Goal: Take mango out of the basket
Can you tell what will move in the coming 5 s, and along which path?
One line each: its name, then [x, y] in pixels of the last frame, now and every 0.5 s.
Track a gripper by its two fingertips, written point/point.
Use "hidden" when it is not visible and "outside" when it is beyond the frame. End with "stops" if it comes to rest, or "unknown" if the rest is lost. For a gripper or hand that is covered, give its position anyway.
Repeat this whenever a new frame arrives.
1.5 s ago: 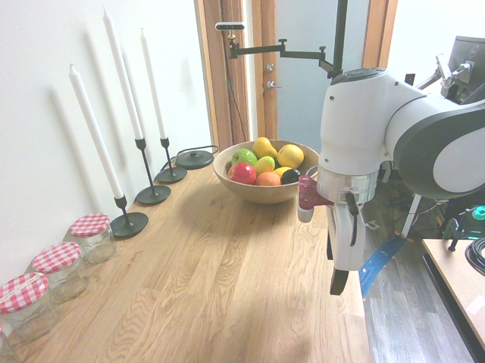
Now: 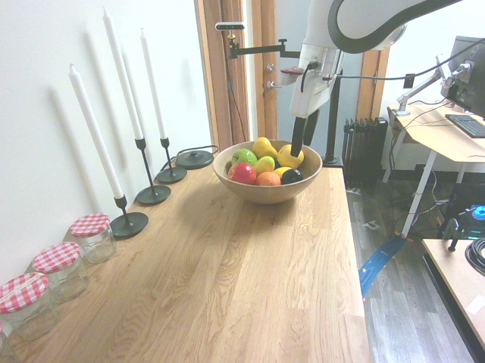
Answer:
yellow-green mango: [262, 168] [262, 168] [266, 168] [268, 169] [269, 169] [269, 167] [263, 144] [246, 141] [253, 208] [257, 228] [258, 231]
red apple: [242, 175] [242, 175] [253, 177] [256, 178] [256, 179] [256, 180] [253, 179] [252, 178] [252, 178] hidden hidden
orange: [268, 181] [268, 181] [280, 181] [283, 181] [283, 181] [283, 181] [279, 181] stops
dark avocado: [292, 178] [292, 178] [301, 175] [304, 174] [304, 174] [304, 173] [302, 176] stops
gripper: [306, 142]/[296, 151] [289, 148]/[278, 155] [272, 156]/[261, 165] [272, 163]/[261, 172] [273, 165]/[262, 174] [272, 166]/[265, 171] [269, 140]/[262, 144] [246, 128]/[240, 135] [255, 208]/[250, 221] [260, 225]/[255, 237] [260, 222]/[255, 234]

